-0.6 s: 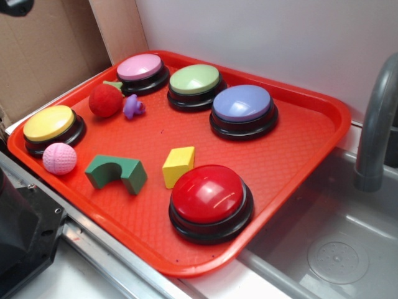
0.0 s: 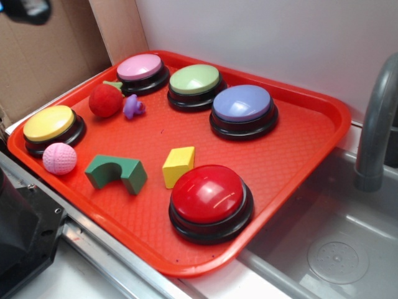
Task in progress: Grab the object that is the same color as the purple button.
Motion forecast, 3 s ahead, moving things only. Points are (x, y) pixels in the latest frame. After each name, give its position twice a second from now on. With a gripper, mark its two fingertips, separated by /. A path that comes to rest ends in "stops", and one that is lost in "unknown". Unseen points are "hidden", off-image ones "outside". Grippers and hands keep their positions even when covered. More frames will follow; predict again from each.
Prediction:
small purple toy duck: (133, 107) (133, 107) (133, 107) (133, 107) (134, 107) (136, 108) (128, 97)
red plush fruit with green stem: (106, 100) (106, 100) (106, 100) (106, 100) (104, 99) (98, 97) (97, 97)
robot's right gripper: outside/(29, 21) (50, 51)/(103, 49) (89, 80)/(136, 67) (99, 104)/(139, 87) (113, 120)/(147, 99) (124, 118)/(147, 103) (124, 100)/(142, 90)

